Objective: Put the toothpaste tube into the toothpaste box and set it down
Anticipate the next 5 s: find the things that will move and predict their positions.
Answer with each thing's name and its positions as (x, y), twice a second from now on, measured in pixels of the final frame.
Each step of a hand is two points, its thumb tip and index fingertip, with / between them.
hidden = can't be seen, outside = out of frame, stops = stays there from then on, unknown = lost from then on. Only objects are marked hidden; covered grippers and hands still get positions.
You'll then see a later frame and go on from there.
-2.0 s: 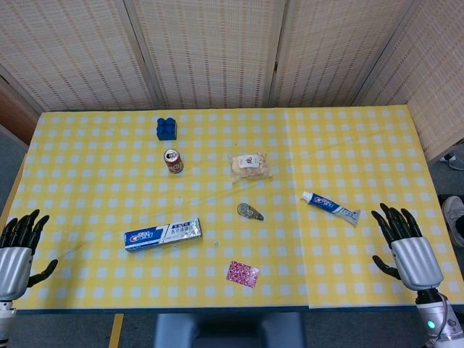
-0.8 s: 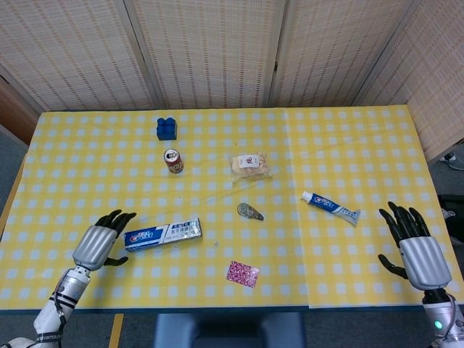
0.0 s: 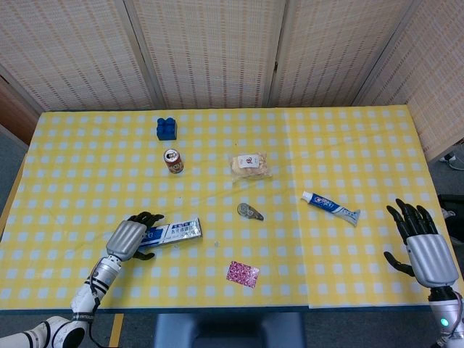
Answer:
blue and white toothpaste box: (163, 235) (164, 238) (160, 234) (164, 241) (159, 242) (149, 240) (143, 238) (140, 237) (137, 231) (136, 228) (138, 239)
blue toothpaste tube: (331, 207) (331, 207) (331, 207) (331, 207) (331, 207) (331, 207) (331, 207) (330, 207) (327, 204) (324, 193) (322, 195)
left robot hand: (154, 254)/(163, 216) (155, 255)/(161, 227) (154, 249)/(157, 225) (157, 257)/(160, 232) (151, 258)/(153, 232) (142, 256)/(144, 230) (137, 254)/(137, 228) (135, 253)/(135, 227) (132, 248)/(131, 222) (129, 245)/(130, 219) (131, 253)/(134, 228)
right robot hand: (385, 252)/(387, 207) (392, 253)/(396, 206) (389, 254)/(393, 207) (385, 246)/(386, 200) (379, 233)/(379, 206) (361, 223)/(363, 204) (345, 221)/(346, 204) (343, 220)/(344, 204) (340, 216)/(341, 203) (338, 206)/(339, 193) (339, 207)/(340, 194)

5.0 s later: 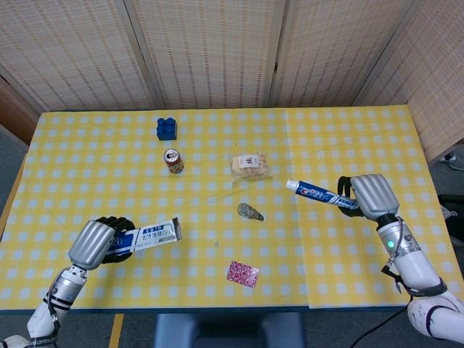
blue and white toothpaste box: (138, 239) (147, 237) (160, 237) (165, 243) (165, 242) (165, 242) (174, 249) (177, 249) (175, 246) (171, 243) (168, 237)
blue toothpaste tube: (322, 195) (296, 225) (256, 233) (251, 235) (244, 234) (245, 236) (237, 240) (225, 244) (214, 240) (210, 232) (200, 228)
left robot hand: (131, 253)/(134, 228) (139, 251)/(144, 226) (152, 252)/(157, 225) (153, 256)/(161, 231) (160, 256)/(168, 230) (158, 255)/(166, 230) (162, 262)/(172, 238) (166, 262)/(175, 237) (168, 259)/(174, 234) (168, 256)/(171, 231) (166, 251)/(167, 226)
right robot hand: (339, 207)/(340, 194) (318, 233)/(314, 220) (276, 239)/(272, 225) (270, 241)/(267, 227) (262, 241)/(259, 227) (262, 243)/(259, 229) (258, 244)/(254, 232) (247, 247)/(243, 234) (236, 242)/(228, 224) (232, 233)/(217, 196) (227, 234)/(210, 185)

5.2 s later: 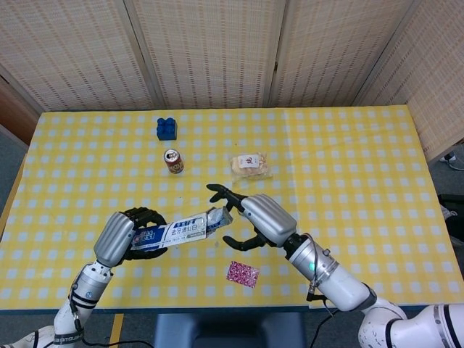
blue and white toothpaste box: (167, 234) (162, 228) (148, 220) (149, 220) (157, 222) (165, 226) (165, 228) (169, 231) (172, 233) (165, 229) (158, 235)
blue toothpaste tube: (194, 227) (186, 218) (175, 208) (175, 207) (182, 212) (190, 217) (187, 220) (181, 226) (179, 232) hidden hidden
left robot hand: (166, 249)/(165, 223) (163, 242)/(160, 217) (152, 236)/(146, 210) (151, 234)/(147, 209) (157, 236)/(154, 212) (164, 241)/(162, 216) (165, 242)/(162, 217) (169, 245)/(167, 220) (169, 247)/(168, 223) (161, 244)/(159, 219) (154, 248)/(153, 225)
right robot hand: (224, 238)/(207, 186) (226, 237)/(210, 177) (290, 220)/(279, 173) (286, 229)/(273, 194) (265, 234)/(250, 199) (247, 239)/(228, 206) (243, 239)/(224, 205) (242, 242)/(218, 210) (241, 251)/(214, 222) (252, 247)/(223, 219) (293, 243)/(272, 212)

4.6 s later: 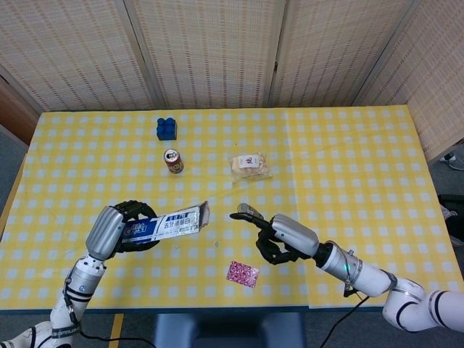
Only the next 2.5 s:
blue and white toothpaste box: (160, 227) (157, 236) (158, 244) (163, 247) stops
left robot hand: (158, 241)/(156, 217) (153, 250)/(152, 227) (152, 256)/(152, 236) (155, 259)/(157, 229) (129, 258)/(132, 212) (51, 277)/(42, 226)
right robot hand: (258, 243)/(231, 215) (302, 242)/(282, 211) (329, 243)/(314, 209) (333, 244)/(318, 209) (348, 239)/(335, 204) (389, 248)/(387, 206)

